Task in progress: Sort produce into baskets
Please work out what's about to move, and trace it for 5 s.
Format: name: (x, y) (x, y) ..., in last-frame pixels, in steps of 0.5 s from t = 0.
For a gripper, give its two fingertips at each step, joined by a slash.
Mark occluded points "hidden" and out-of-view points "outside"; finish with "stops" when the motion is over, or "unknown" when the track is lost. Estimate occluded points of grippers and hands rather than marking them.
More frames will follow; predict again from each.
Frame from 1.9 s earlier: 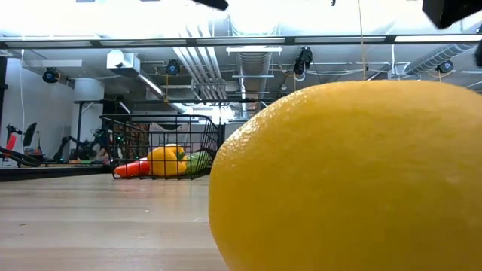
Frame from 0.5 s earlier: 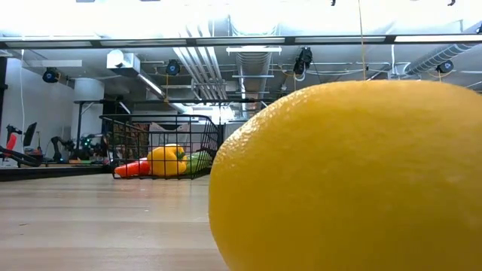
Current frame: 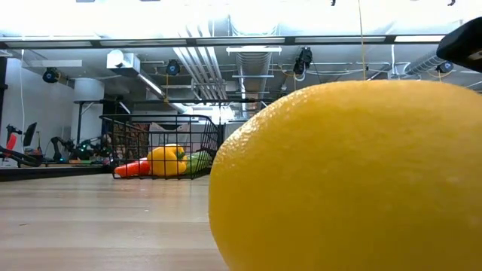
white garlic bulb: hidden hidden hidden hidden (353, 17) (330, 2) (330, 2) (330, 2) (304, 7) (247, 42) (196, 92)
robot's left gripper: outside outside outside (259, 1)/outside outside outside outside outside outside (242, 50)/(244, 54) (189, 107)/(190, 108)
robot's right gripper: outside outside outside (469, 138)/(463, 137) (362, 23)/(361, 24) (336, 6)/(335, 7) (327, 0)/(326, 1) (327, 1)/(324, 5) outside/(329, 3) outside outside/(341, 10)

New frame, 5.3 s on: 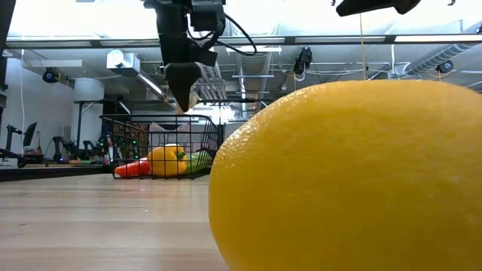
white garlic bulb: (187, 100) (177, 142) (171, 166) stops
robot's left gripper: (183, 107)/(186, 111) (186, 99)/(191, 106) (193, 41)/(193, 27) (219, 27)/outside (232, 56)/(234, 48) (240, 54)/(240, 54) (251, 103)/(251, 103) (267, 135)/(267, 135) (278, 149)/(278, 149) (283, 148)/(283, 148) (277, 139)/(277, 139)
robot's right gripper: outside/(342, 11) outside/(348, 17) outside/(384, 35) outside/(438, 67) (480, 104)/(417, 112) (479, 63)/(385, 97) (476, 125)/(375, 133) (408, 153)/(348, 147) (381, 163)/(330, 155) (368, 182)/(315, 161) (360, 170)/(318, 157)

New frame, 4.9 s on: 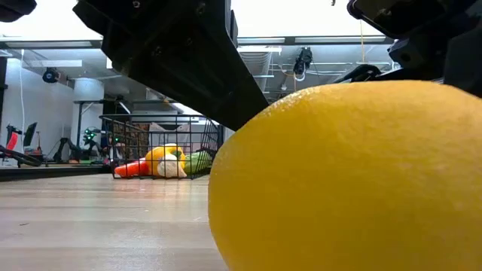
red bell pepper: hidden hidden hidden (312, 23) (313, 2) (315, 3) (316, 5) (316, 5) (319, 5) (322, 5) (298, 11)
robot's left gripper: (282, 145)/(282, 145) (273, 86)/(273, 86) outside outside outside outside outside outside outside outside outside
robot's right gripper: (361, 176)/(317, 160) (368, 148)/(328, 143) (366, 124)/(337, 128) (344, 8)/(318, 39) outside outside/(322, 3) outside/(322, 5) outside/(322, 6) outside/(323, 7) outside/(323, 9) outside/(330, 15)

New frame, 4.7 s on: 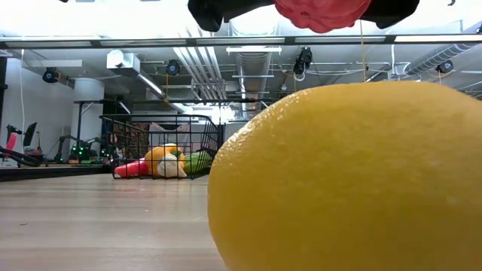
red bell pepper: (322, 5) (282, 15) (241, 25) (202, 42) (178, 82) (188, 102) (189, 116) (189, 123) (190, 128) (191, 148) (191, 148)
robot's left gripper: outside outside outside (193, 39)/(206, 38) (183, 75)/(186, 75) (196, 98)/(195, 101) (193, 110)/(191, 115) (195, 115)/(192, 120) (196, 114)/(193, 120) (197, 107)/(195, 114) (219, 57)/(219, 46)
robot's right gripper: outside/(323, 9) outside/(333, 15) outside/(337, 7) outside/(339, 13) outside/(337, 16) outside/(338, 20) outside/(340, 25) stops

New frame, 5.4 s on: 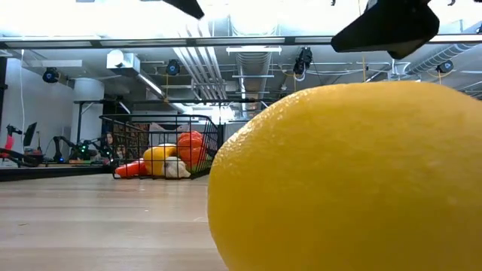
yellow lemon: (368, 198) (368, 198) (368, 198) (363, 186) (358, 170) (358, 116) (336, 1) hidden hidden (307, 110) (299, 162)
robot's left gripper: (203, 19)/outside outside (177, 25)/outside (177, 32)/outside (179, 30)/outside (182, 29)/outside (183, 29)/outside (180, 31)/(160, 23) outside outside outside
robot's right gripper: outside/(339, 43) outside/(359, 63) outside/(364, 133) outside/(326, 172) (447, 248)/(319, 190) (395, 138)/(341, 137) outside outside (306, 59)/(313, 63) (302, 101)/(310, 105) (300, 111)/(310, 117)

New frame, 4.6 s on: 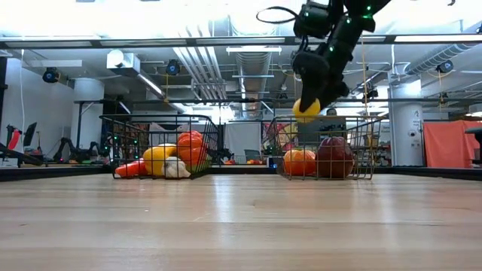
yellow lemon: (307, 110) (299, 162) stops
robot's left gripper: outside outside outside (167, 7)/outside (154, 40)/(154, 32) (135, 52)/(133, 43) (128, 73)/(126, 63) (132, 88)/(127, 77) (135, 94)/(128, 83) stops
robot's right gripper: (304, 107)/(312, 111) (298, 108)/(308, 115) (271, 33)/(271, 53) (316, 16)/(309, 39) (330, 16)/(322, 39) (354, 10)/(342, 34) (381, 15)/(365, 40) (383, 38)/(370, 56) (381, 54)/(370, 68) stops

